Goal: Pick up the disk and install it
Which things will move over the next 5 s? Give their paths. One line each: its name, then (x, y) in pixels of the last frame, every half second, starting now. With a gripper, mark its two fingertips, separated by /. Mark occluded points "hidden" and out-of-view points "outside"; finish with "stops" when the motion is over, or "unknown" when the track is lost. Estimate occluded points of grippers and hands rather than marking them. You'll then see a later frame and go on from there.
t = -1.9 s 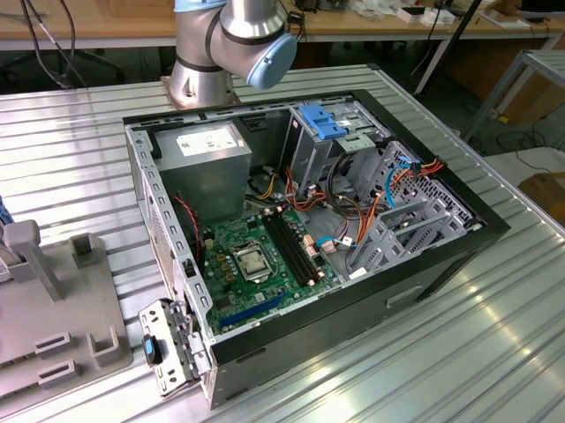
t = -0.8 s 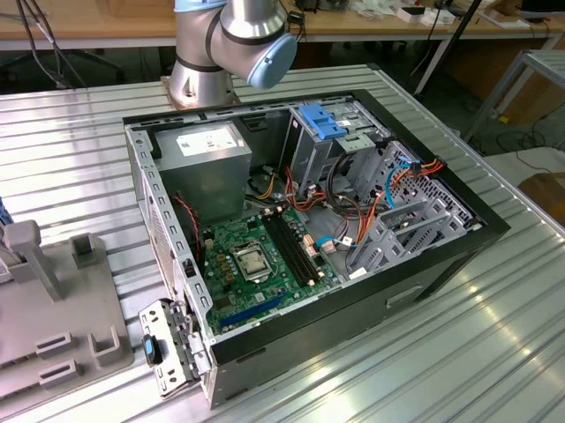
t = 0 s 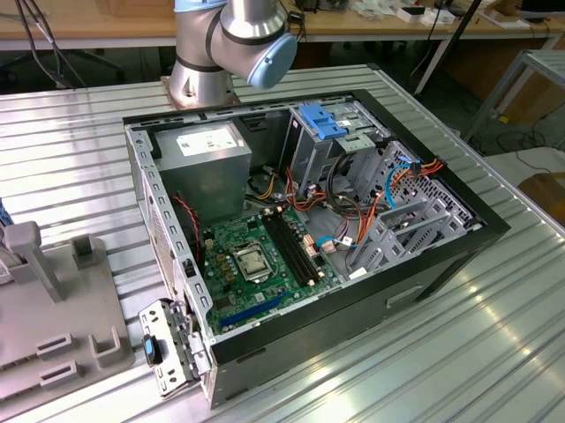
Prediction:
hard disk in blue caddy: (4, 247) (4, 247) (4, 247) (4, 246) (4, 243) (4, 240) (3, 237) (2, 234) (2, 231) hidden hidden

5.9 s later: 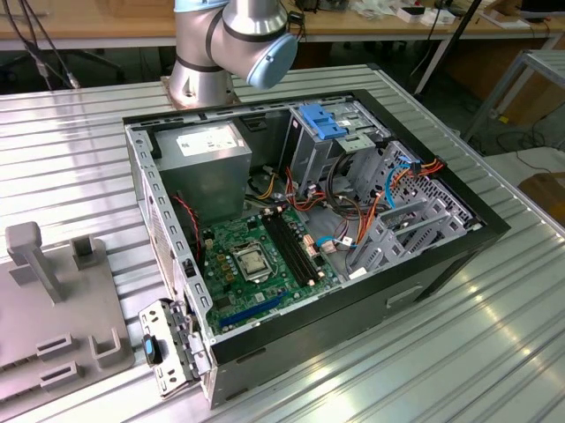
hard disk in blue caddy: hidden hidden hidden hidden hidden hidden hidden hidden (4, 128) (9, 110) (16, 85)

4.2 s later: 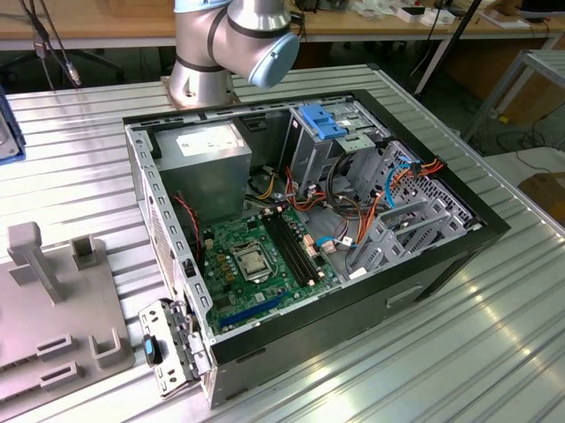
hard disk in blue caddy: (4, 128) (11, 98) (20, 83) (31, 78) (42, 76) (54, 74) (65, 73) (80, 71) (95, 70) (111, 68) (126, 67)
gripper: outside outside outside outside outside outside (19, 33)/(21, 48) (42, 32)/(45, 47) (62, 31)/(66, 46) (80, 30)/(85, 45) (98, 30)/(103, 44)

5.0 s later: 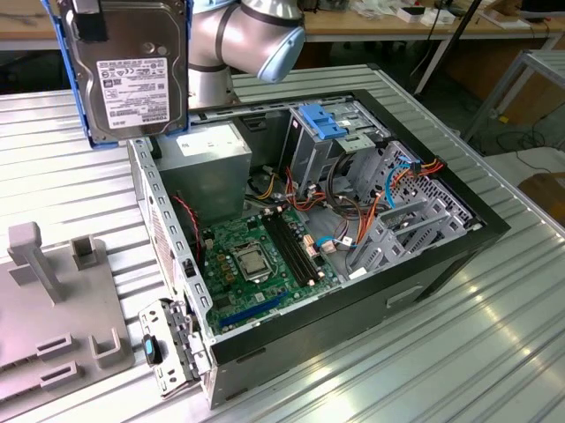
hard disk in blue caddy: (126, 67) (142, 66) (157, 65) (173, 64) (184, 67) (192, 73) (206, 76) (220, 80) (234, 83) (243, 90) (265, 93)
gripper: (98, 30)/(103, 44) (115, 29)/(121, 43) (134, 28)/(141, 42) (153, 28)/(161, 41) (159, 32)/(167, 45) (167, 38)/(176, 52) (192, 39)/(201, 52) (205, 42)/(216, 55) (213, 50)/(223, 64) (221, 58)/(232, 72) (242, 61)/(254, 76)

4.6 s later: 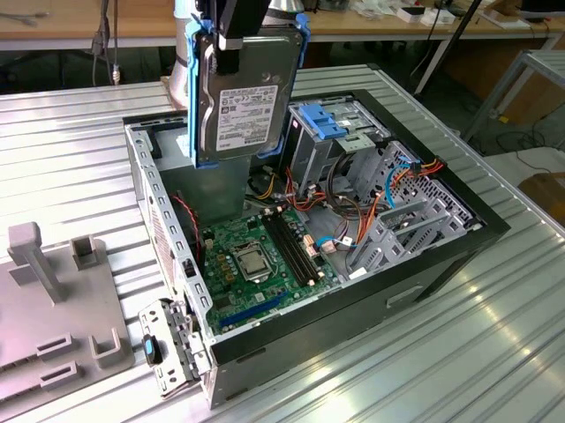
hard disk in blue caddy: (245, 92) (270, 93) (294, 93) (317, 93) (333, 91) (336, 91) (336, 91) (336, 91) (341, 94) (346, 98) (351, 102)
gripper: (223, 59)/(234, 74) (248, 61)/(260, 75) (276, 61)/(289, 75) (303, 61)/(316, 74) (322, 60)/(335, 73) (323, 60)/(336, 73) (323, 60)/(336, 72) (323, 60)/(336, 73) (326, 63)/(340, 76) (332, 69)/(346, 82) (338, 75)/(353, 88)

